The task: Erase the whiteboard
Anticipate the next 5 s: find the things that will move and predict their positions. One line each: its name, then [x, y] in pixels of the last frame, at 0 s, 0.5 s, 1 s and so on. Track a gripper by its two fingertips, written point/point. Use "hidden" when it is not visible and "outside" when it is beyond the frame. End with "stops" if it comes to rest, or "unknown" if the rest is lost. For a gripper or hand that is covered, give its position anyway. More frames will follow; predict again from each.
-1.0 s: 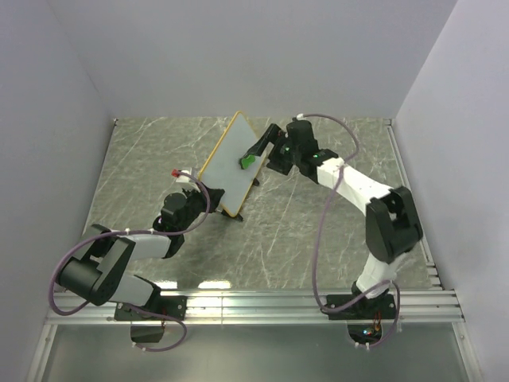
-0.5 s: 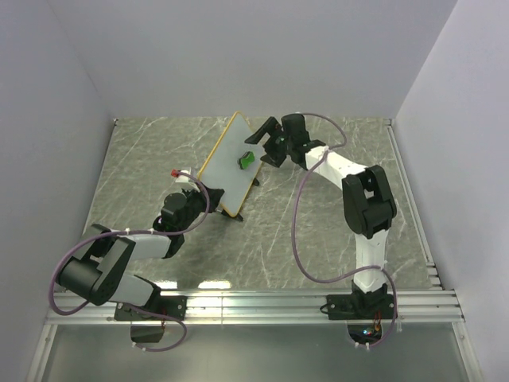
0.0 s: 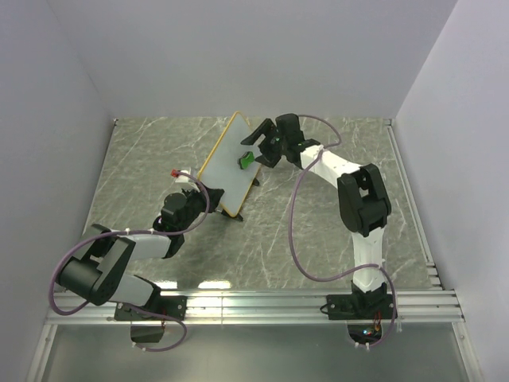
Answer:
yellow-framed whiteboard: [233, 164] [231, 164] [231, 163] [227, 163] [224, 163] [229, 159] [233, 157] [228, 166] [223, 174] [217, 177] [216, 177]
green eraser: [247, 161] [243, 161] [265, 175] [262, 186] [258, 189] stops
robot's left gripper: [223, 191]/[223, 191] [222, 191]/[223, 191] [223, 191]/[223, 191] [222, 203]/[237, 204] [224, 204]/[234, 203] [229, 199]/[229, 199] [223, 198]/[223, 198] [218, 209]/[219, 209] [216, 220]/[216, 220] [211, 231]/[221, 228] [194, 215]/[215, 209]
robot's right gripper: [242, 143]/[255, 159] [245, 158]/[245, 158] [270, 176]/[270, 176] [276, 182]/[299, 194] [278, 183]/[301, 193] [281, 187]/[305, 196] [280, 187]/[304, 196] [280, 186]/[303, 195] [280, 189]/[303, 199] [280, 188]/[303, 198] [279, 179]/[302, 190]

